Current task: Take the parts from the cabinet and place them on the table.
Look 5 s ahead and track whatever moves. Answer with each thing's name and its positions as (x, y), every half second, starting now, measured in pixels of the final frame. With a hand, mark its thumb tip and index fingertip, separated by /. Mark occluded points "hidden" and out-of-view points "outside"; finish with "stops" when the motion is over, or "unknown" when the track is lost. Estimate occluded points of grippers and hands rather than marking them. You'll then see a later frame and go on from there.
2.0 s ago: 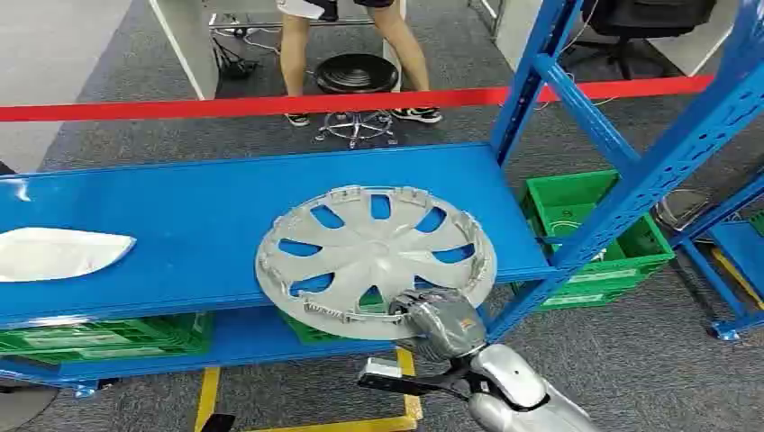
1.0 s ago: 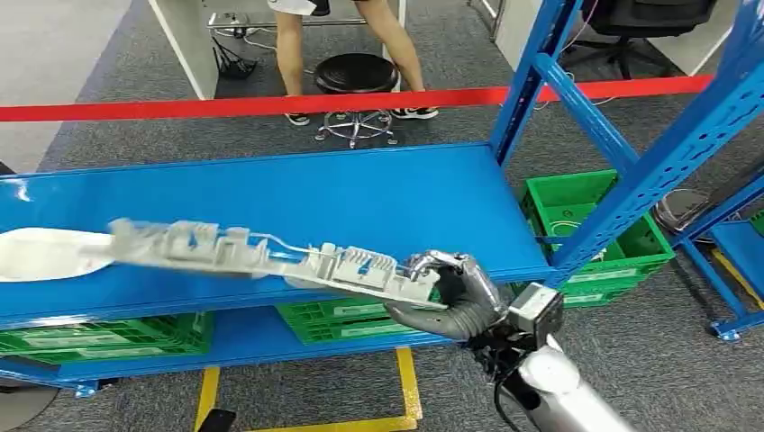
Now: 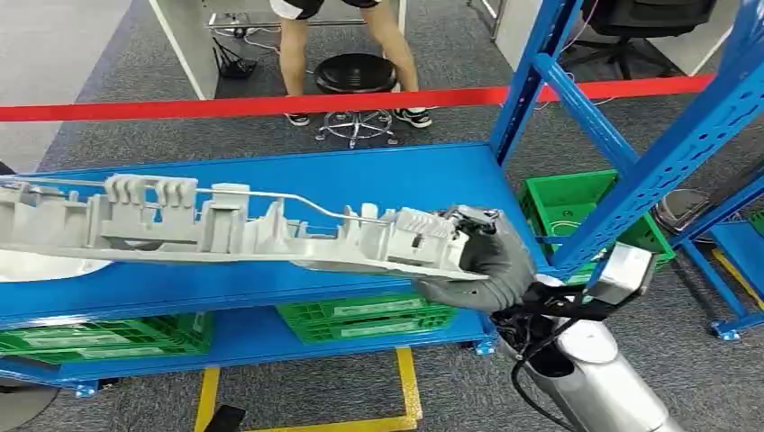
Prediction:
gray plastic hubcap: (215, 232) (248, 266) (281, 301) (254, 305) (236, 308) (270, 267) (284, 274) (293, 273) (308, 268) (316, 265) (320, 266)
right robot hand: (412, 280)/(439, 230) (432, 304)/(450, 253) (451, 327)/(461, 276) (439, 322)/(452, 272) (430, 320)/(446, 268) (442, 306)/(463, 258) (456, 313)/(480, 263) (463, 314)/(486, 264) (473, 310)/(494, 261) (477, 307)/(501, 260) (480, 309)/(505, 261)

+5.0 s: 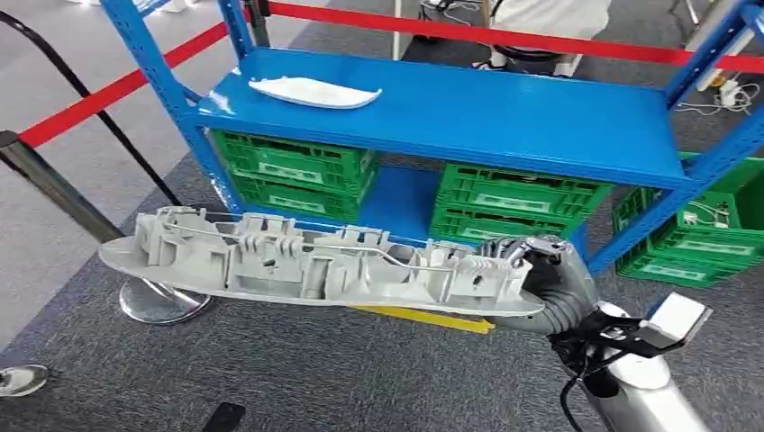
gray plastic hubcap: (320, 266) (335, 270) (393, 309) (412, 317) (407, 305) (402, 293) (402, 287) (406, 287) (410, 287) (432, 282) (437, 322)
right robot hand: (480, 309)/(505, 261) (487, 321)/(518, 272) (547, 377)/(568, 326) (564, 395)/(584, 342) (554, 387)/(578, 334) (544, 379)/(573, 326) (540, 375)/(572, 322) (540, 373)/(574, 323) (540, 371)/(577, 323) (556, 374)/(597, 329) (609, 395)/(616, 348)

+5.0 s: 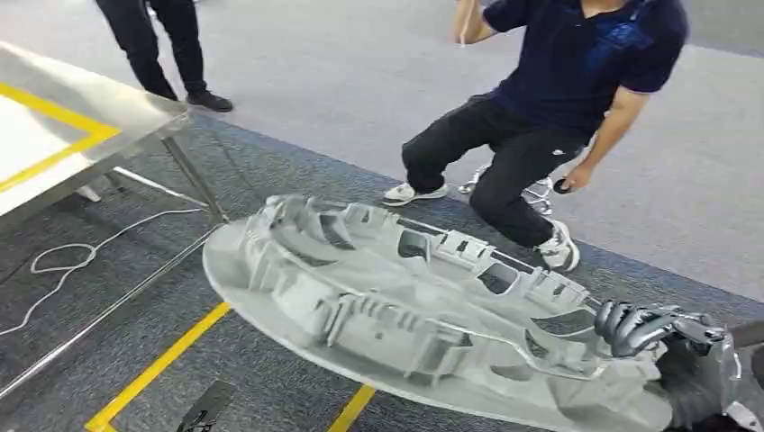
gray plastic hubcap: (437, 322) (431, 314) (433, 307) (433, 306) (429, 305) (426, 304) (425, 303) (427, 301) (427, 298) (426, 303) (426, 304)
right robot hand: (609, 395)/(616, 348) (619, 390)/(624, 346) (624, 385)/(629, 344) (623, 382)/(627, 340) (617, 381)/(621, 338) (612, 379)/(617, 335) (608, 377)/(613, 333) stops

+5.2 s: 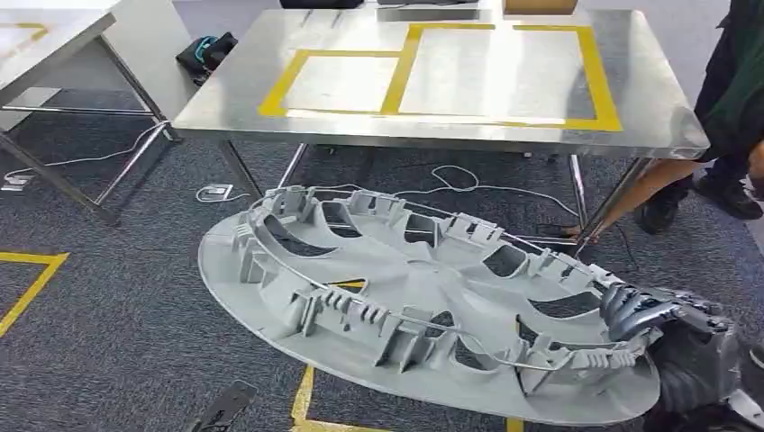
gray plastic hubcap: (427, 304) (429, 307) (431, 309) (433, 310) (434, 310) (434, 310) (432, 310) (431, 317) (430, 325) (434, 329) (431, 333)
right robot hand: (605, 378)/(611, 337) (607, 379)/(613, 338) (609, 381)/(615, 339) (611, 382)/(616, 341) (612, 384)/(617, 342) (611, 384)/(616, 342) (609, 385)/(614, 344) (608, 393)/(613, 351) (608, 400)/(612, 359) (616, 399)/(621, 357) (612, 393)/(617, 352)

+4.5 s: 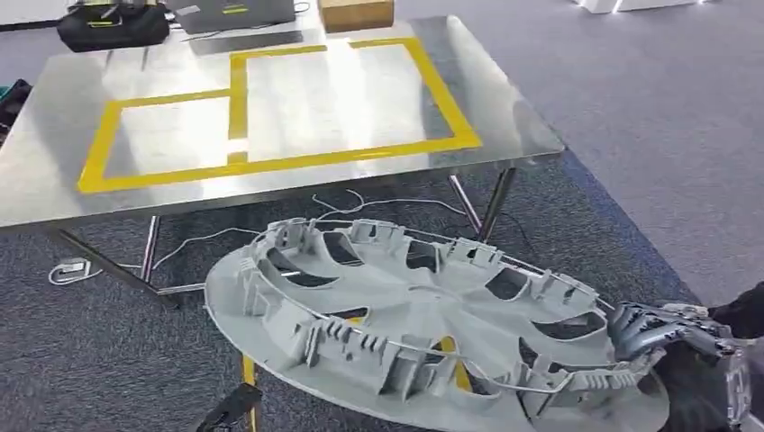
right robot hand: (616, 399)/(621, 357) (612, 393)/(617, 352) (609, 388)/(613, 348) (606, 384)/(610, 344) (604, 384)/(608, 344) stops

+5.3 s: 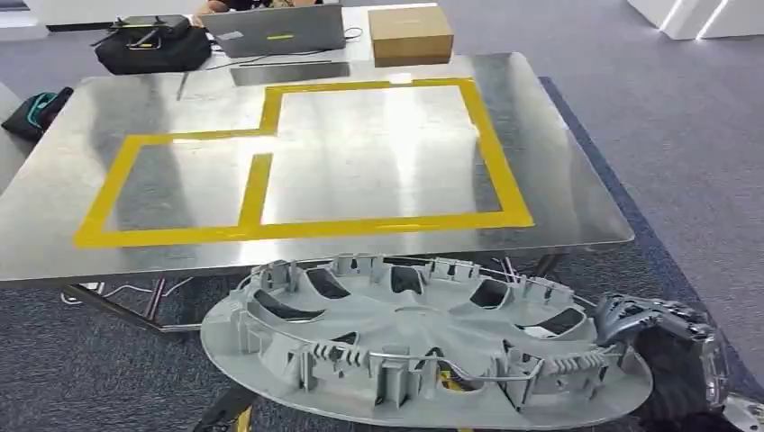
gray plastic hubcap: (426, 341) (425, 342) (420, 342) (431, 329) (442, 315) (500, 277) (568, 234) (596, 222) (604, 209) (567, 207) (520, 208)
right robot hand: (597, 381)/(600, 341) (597, 382)/(600, 342) (591, 380)/(594, 340) (591, 353)/(589, 320) (591, 327)/(583, 301) (604, 286)/(588, 265) (638, 266)/(622, 249) (648, 259)/(634, 242) (642, 249)/(626, 233) (595, 250)/(577, 234) (537, 254)/(519, 237)

